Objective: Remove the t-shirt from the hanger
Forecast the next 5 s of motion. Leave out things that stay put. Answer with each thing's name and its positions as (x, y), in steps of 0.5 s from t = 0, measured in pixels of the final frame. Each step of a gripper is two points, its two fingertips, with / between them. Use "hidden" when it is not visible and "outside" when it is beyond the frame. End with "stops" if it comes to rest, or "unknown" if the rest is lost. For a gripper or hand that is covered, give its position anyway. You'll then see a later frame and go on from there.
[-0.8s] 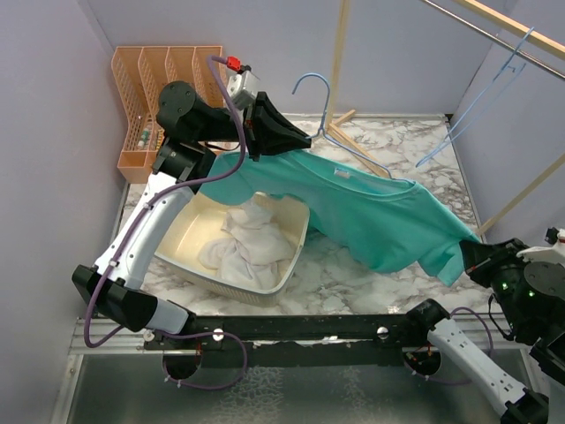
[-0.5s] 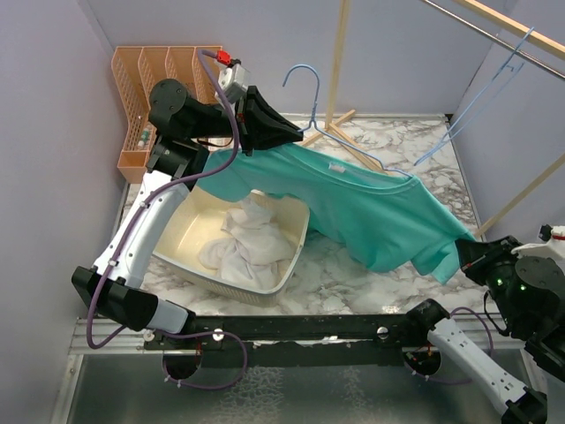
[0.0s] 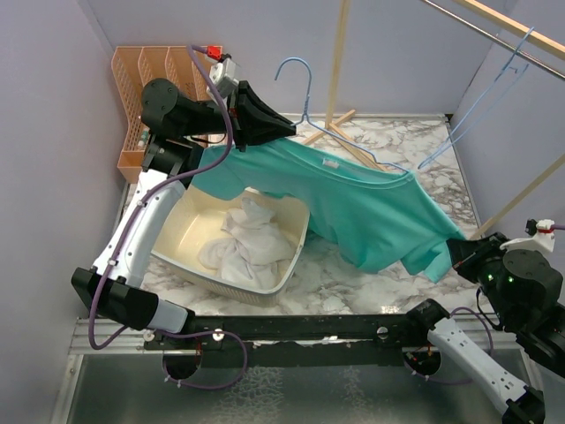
teal t-shirt: (339, 201) (343, 212) (334, 227) (328, 234) stops
light blue wire hanger: (311, 133) (335, 133) (365, 140) (369, 175) (353, 198) (341, 215) (341, 218) (349, 218) (393, 132) (421, 84) (430, 67)
robot's left gripper: (295, 124)/(295, 124) (289, 122)/(289, 122) (349, 124)/(349, 124) (352, 166)/(352, 166) (342, 184)/(342, 184) (326, 206)/(326, 206) (323, 208)/(323, 208) (317, 193)/(319, 212) (264, 165)/(283, 190) (259, 186)/(277, 207) (258, 191)/(276, 211)
robot's right gripper: (453, 238)/(453, 238) (451, 239)/(451, 239) (444, 230)/(454, 230) (433, 232)/(448, 216) (399, 202)/(418, 187) (403, 203)/(419, 184) (369, 213)/(373, 208) (374, 214)/(374, 214) (408, 149)/(408, 149) (437, 85)/(437, 85) (432, 68)/(432, 68)

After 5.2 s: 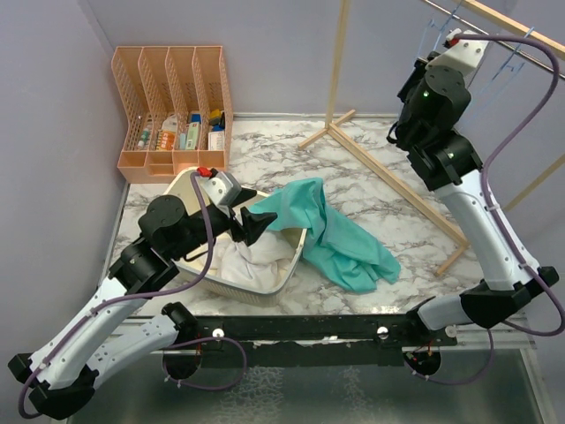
teal t-shirt: (328, 234) (328, 234) (328, 234) (328, 234) (328, 234) (328, 232) (319, 227) (323, 183) (216, 171) (234, 218) (242, 244)
light blue wire hanger: (430, 64) (417, 65) (409, 67) (412, 66) (413, 63) stops
robot's left gripper: (259, 193)/(277, 213) (268, 197)/(284, 216) (290, 188)/(304, 207) (343, 220)/(354, 238) (346, 235)/(359, 262) (345, 245)/(355, 267) (341, 247)/(341, 247) (309, 169)/(309, 169) (203, 151)/(203, 151) (232, 211)/(232, 211) (243, 233)/(264, 240)
robot's right gripper: (425, 69)/(425, 69) (407, 73)/(416, 76) (425, 104)/(457, 107) (451, 205)/(476, 183) (451, 220)/(476, 197) (442, 222)/(466, 200) (437, 226)/(461, 203) (411, 226)/(433, 203) (384, 220)/(405, 200) (369, 220)/(387, 203) (363, 223)/(382, 208)

